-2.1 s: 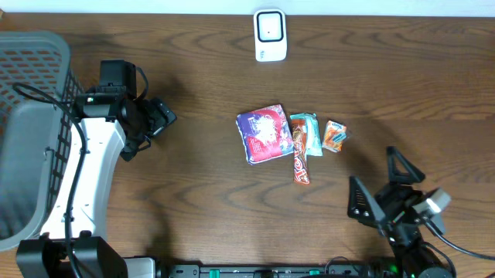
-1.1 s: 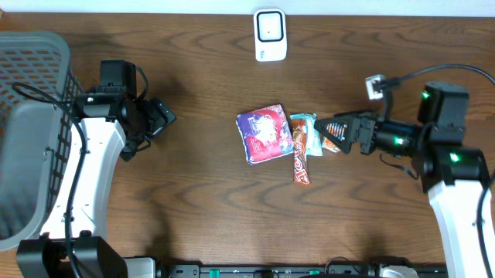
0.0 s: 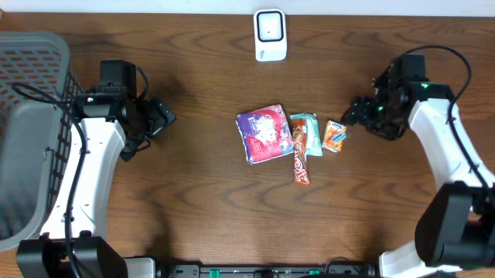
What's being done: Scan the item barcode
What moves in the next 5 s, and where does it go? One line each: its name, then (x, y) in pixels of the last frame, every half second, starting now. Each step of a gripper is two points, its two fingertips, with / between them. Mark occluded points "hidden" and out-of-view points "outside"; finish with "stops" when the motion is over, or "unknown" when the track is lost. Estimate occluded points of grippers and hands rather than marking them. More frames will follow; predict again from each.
small orange packet: (334, 136) (335, 137) (334, 141) (337, 145) (338, 148) (338, 148) (338, 148) (340, 152) stops
right gripper: (348, 125)/(343, 119) (345, 137)/(331, 124) (341, 139)/(329, 129) (360, 141)/(342, 130) (368, 139)/(341, 132) (359, 133)/(325, 130) (352, 147)/(319, 144) (356, 153)/(322, 151) (359, 143)/(315, 139) (359, 136)/(318, 134) (352, 146)/(323, 144)

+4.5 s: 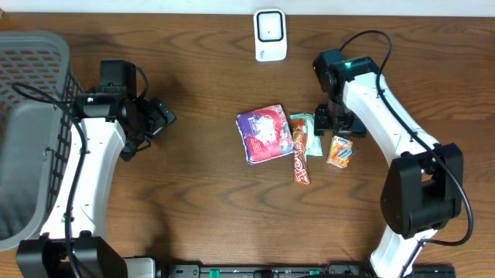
small orange packet: (340, 152) (340, 153) (339, 152) (329, 136) (313, 90) (272, 24) (267, 9) (277, 8) (298, 20) (351, 79) (328, 65)
orange-brown candy bar: (300, 151) (300, 151) (300, 151) (296, 165) (293, 181) stops
right gripper: (359, 136)/(318, 134) (352, 146)/(323, 144) (344, 151)/(328, 150) (333, 134)/(326, 131) (319, 90)/(317, 86) (277, 26)/(274, 22) (272, 11)/(270, 7) (283, 9)/(281, 5) (303, 19)/(300, 15) (355, 73)/(346, 72) (332, 62)/(323, 59)

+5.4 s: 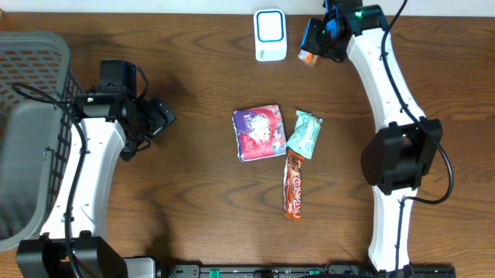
small orange packet: (310, 54) (310, 56) (302, 50) (299, 48) (296, 42) (278, 18) (282, 8) (339, 30) (442, 66) (446, 81) (449, 93)
right gripper: (313, 53)/(306, 49) (313, 54)/(306, 50) (305, 50)/(298, 45) (301, 50)/(295, 46) (297, 47)/(292, 41) (282, 24)/(279, 19) (290, 13)/(287, 8) (346, 31)/(343, 26) (440, 60)/(432, 55) (418, 50)/(409, 42) (394, 47)/(383, 37)

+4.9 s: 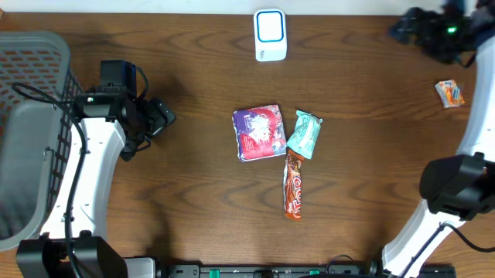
right gripper: (400, 41)/(391, 31) (369, 69)/(350, 62) (337, 97)/(310, 93) (325, 119)/(295, 116) (323, 126)/(298, 123) (333, 117)/(311, 114) (348, 107)/(325, 103) (328, 127)/(294, 121) (322, 129)/(295, 124) (321, 126)/(298, 122) (327, 127)/(292, 121)

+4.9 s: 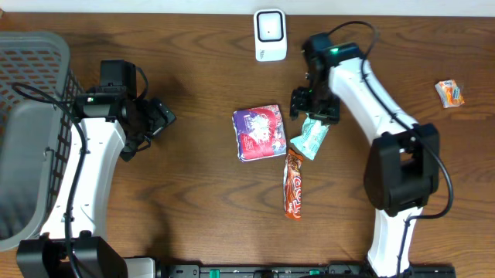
teal wipes packet: (311, 136) (311, 137) (305, 129) (293, 111) (312, 128) (321, 130) (322, 131) (325, 135) (327, 139) (327, 140) (311, 103)
right gripper: (329, 123)/(293, 117) (319, 143)/(288, 137) (308, 134)/(298, 131) (295, 114)/(292, 110) (320, 132)/(314, 127) (351, 132)/(338, 124) (334, 125)/(326, 121) (337, 137)/(326, 129) (358, 132)/(326, 124) (334, 132)/(318, 128) (314, 97)/(307, 93)

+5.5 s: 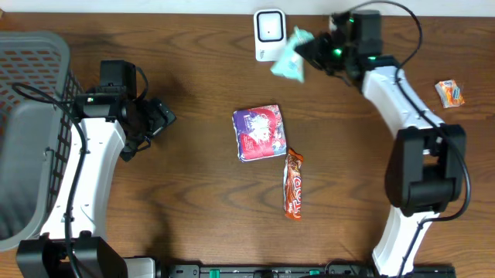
teal wipes packet: (292, 56) (256, 22) (265, 15) (388, 51) (431, 84) (428, 92) stops
purple and red pouch: (259, 133) (259, 133) (259, 133) (259, 133) (259, 133) (259, 133) (259, 133) (259, 133) (275, 124) (317, 105) (337, 115)
right gripper: (299, 53)/(295, 48) (263, 18)/(259, 13) (276, 9)/(273, 5) (396, 42)/(390, 37) (451, 77)/(431, 68) (408, 95)/(379, 89) (325, 112)/(293, 115) (285, 126)/(264, 130) (286, 126)/(279, 126) (312, 110)/(303, 109) (323, 122)/(309, 121)

